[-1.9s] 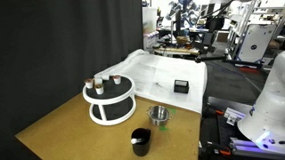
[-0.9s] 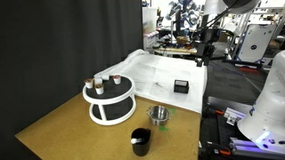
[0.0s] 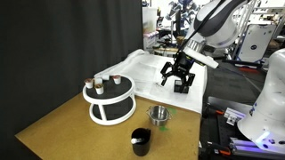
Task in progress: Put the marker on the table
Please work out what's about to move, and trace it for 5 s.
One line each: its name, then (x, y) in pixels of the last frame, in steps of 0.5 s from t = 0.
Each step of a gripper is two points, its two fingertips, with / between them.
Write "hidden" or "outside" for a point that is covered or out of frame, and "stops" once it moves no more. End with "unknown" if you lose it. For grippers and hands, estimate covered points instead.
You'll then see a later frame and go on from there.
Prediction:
black and white marker: (139, 140) (139, 140) (139, 140) (139, 140) (139, 140) (139, 140) (139, 140) (137, 139) (135, 135) (137, 139) (137, 140)
gripper: (179, 92)/(164, 85) (178, 104)/(161, 96) (177, 106)/(160, 97) (171, 114)/(154, 103) (163, 127)/(148, 115) (156, 136)/(141, 124) (153, 140)/(138, 128) (148, 141)/(138, 133) (145, 139)/(139, 135) (147, 141)/(140, 136) (145, 135)/(138, 130)

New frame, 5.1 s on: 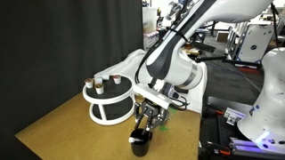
black and white marker: (137, 140) (137, 140) (137, 140) (137, 140) (136, 137) (140, 132) (150, 124) (159, 117) (163, 121) (167, 126) (167, 130)
gripper: (144, 133)/(137, 128) (141, 131)/(135, 125) (142, 140)/(137, 135) (139, 143)/(134, 138) (137, 143)/(134, 140) (130, 132)/(127, 129) (139, 116)/(136, 112) (158, 120)/(155, 117) (168, 125)/(165, 123) (169, 132)/(167, 129) (168, 136)/(164, 131)

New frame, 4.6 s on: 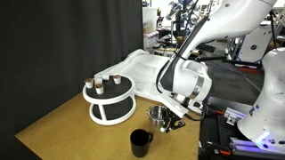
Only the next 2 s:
black and white marker: (167, 127) (166, 131) (165, 135) stops
gripper: (168, 131)/(165, 129) (169, 137)/(163, 130) (170, 139)/(158, 126) (183, 140)/(168, 127) (181, 129)/(167, 117)

